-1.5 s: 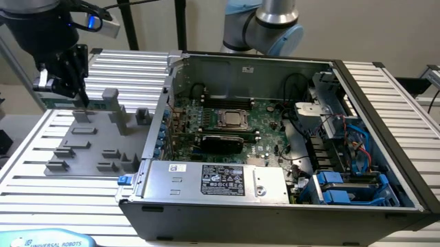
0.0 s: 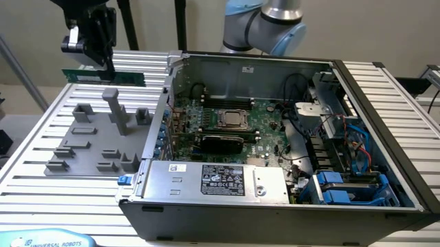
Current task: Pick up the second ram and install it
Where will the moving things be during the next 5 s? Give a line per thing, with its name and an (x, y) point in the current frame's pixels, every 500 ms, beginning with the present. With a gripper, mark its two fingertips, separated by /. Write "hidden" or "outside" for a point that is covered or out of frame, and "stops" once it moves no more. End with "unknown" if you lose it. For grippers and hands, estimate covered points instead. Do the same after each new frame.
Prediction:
green RAM stick: (104, 78) (117, 75) (130, 75) (144, 75) (158, 76) (172, 77) (186, 78) (199, 80) (209, 81) (213, 81) (217, 80)
gripper: (109, 77)/(108, 78) (122, 74)/(121, 75) (135, 74)/(135, 76) (149, 75)/(149, 76) (163, 75)/(162, 76) (176, 75)/(176, 77) (190, 77)/(190, 78) (203, 79)/(203, 80) (214, 80)/(214, 81) (220, 80)/(220, 81) (222, 79)/(222, 80)

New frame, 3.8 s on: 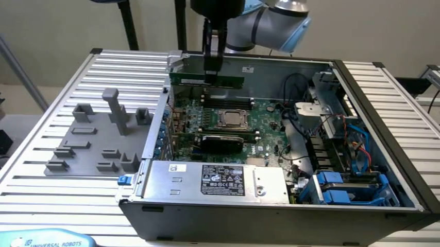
green RAM stick: (207, 81) (211, 81) (215, 81) (219, 80) (222, 82) (227, 85) (230, 88) (232, 90) stops
gripper: (210, 79)/(210, 81) (218, 80)/(218, 81) (221, 79)/(221, 80) (223, 79)/(223, 80) (225, 80)/(225, 81) (230, 84)/(230, 85) (234, 87)/(235, 88) stops

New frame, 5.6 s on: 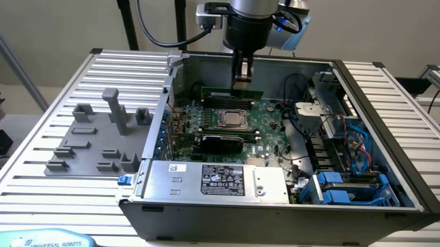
green RAM stick: (232, 93) (232, 97) (233, 100) (234, 104) (233, 107) (231, 109) (230, 112) (230, 115) (229, 118) (228, 120) (228, 123)
gripper: (235, 93)/(235, 94) (235, 96)/(235, 97) (236, 99)/(237, 100) (237, 102)/(237, 103) (237, 105)/(237, 106) (235, 108)/(235, 109) (233, 111)/(233, 112) (233, 114)/(233, 115) (233, 116)/(233, 117) (232, 119)/(232, 120) (232, 121)/(232, 122)

